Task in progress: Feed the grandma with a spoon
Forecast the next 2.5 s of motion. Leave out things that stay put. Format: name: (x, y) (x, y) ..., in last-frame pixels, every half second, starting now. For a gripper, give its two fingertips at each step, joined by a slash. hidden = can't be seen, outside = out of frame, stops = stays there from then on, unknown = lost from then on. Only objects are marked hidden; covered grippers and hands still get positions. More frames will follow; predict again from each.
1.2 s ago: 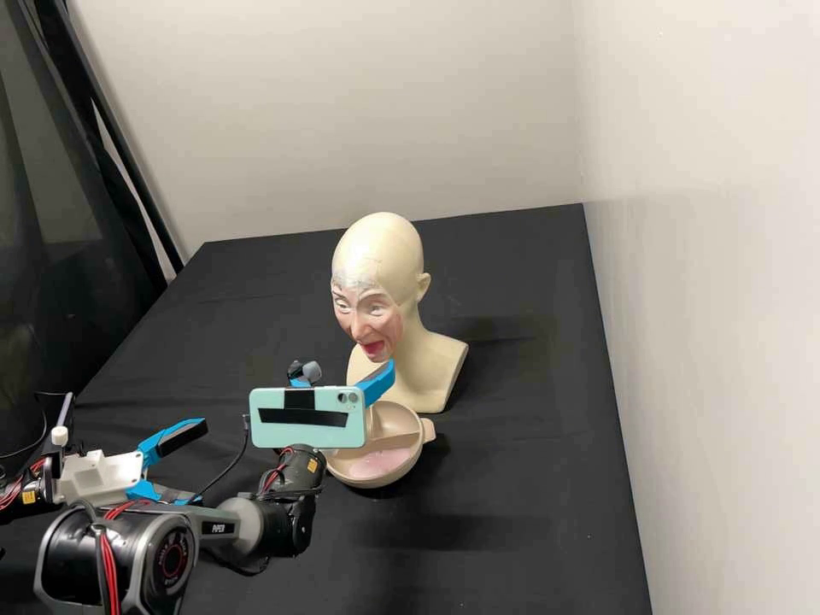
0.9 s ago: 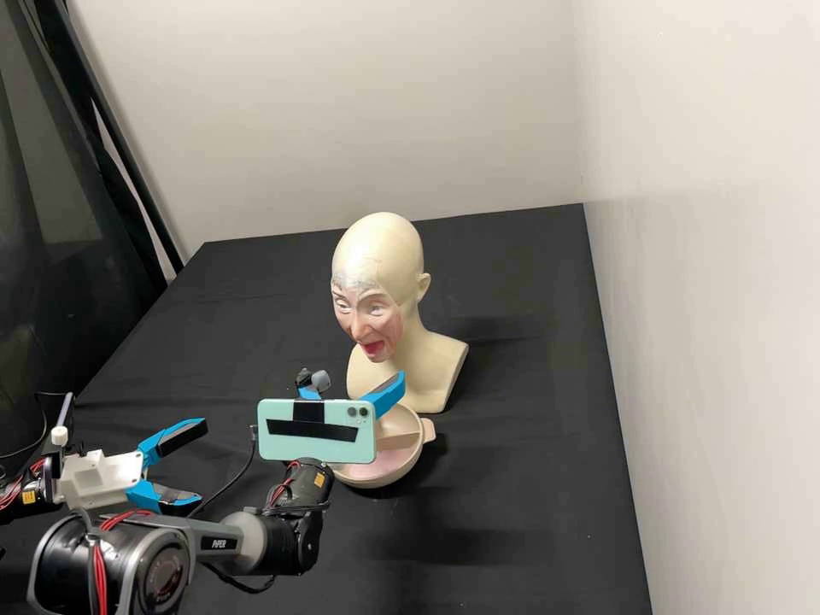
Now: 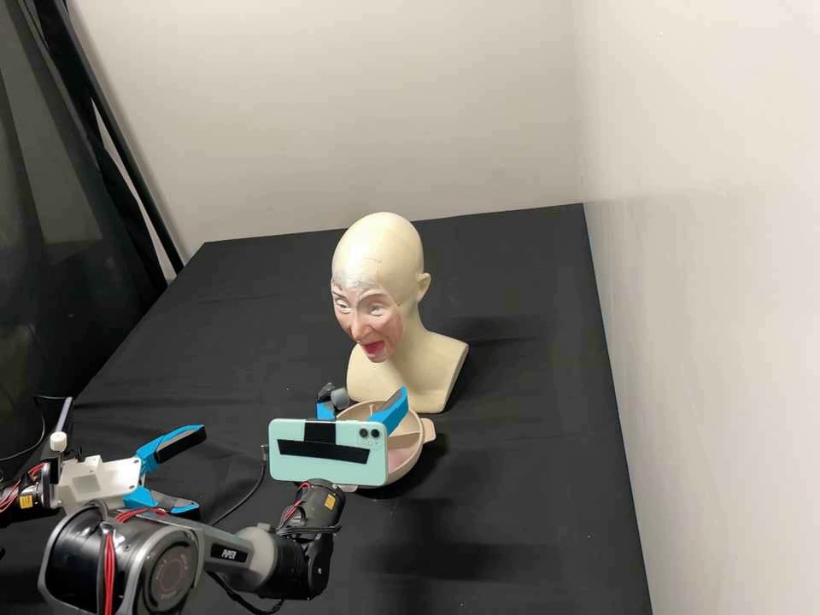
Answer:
left gripper: (204, 432)/(199, 507) (206, 435)/(198, 510) (206, 439)/(197, 514) (206, 447)/(197, 521) (205, 455)/(197, 529) (205, 462)/(197, 537)
right gripper: (328, 384)/(405, 388) (341, 405)/(399, 407) (352, 424)/(392, 424) (361, 425)/(392, 425) (370, 427)/(391, 427) (379, 428)/(391, 428)

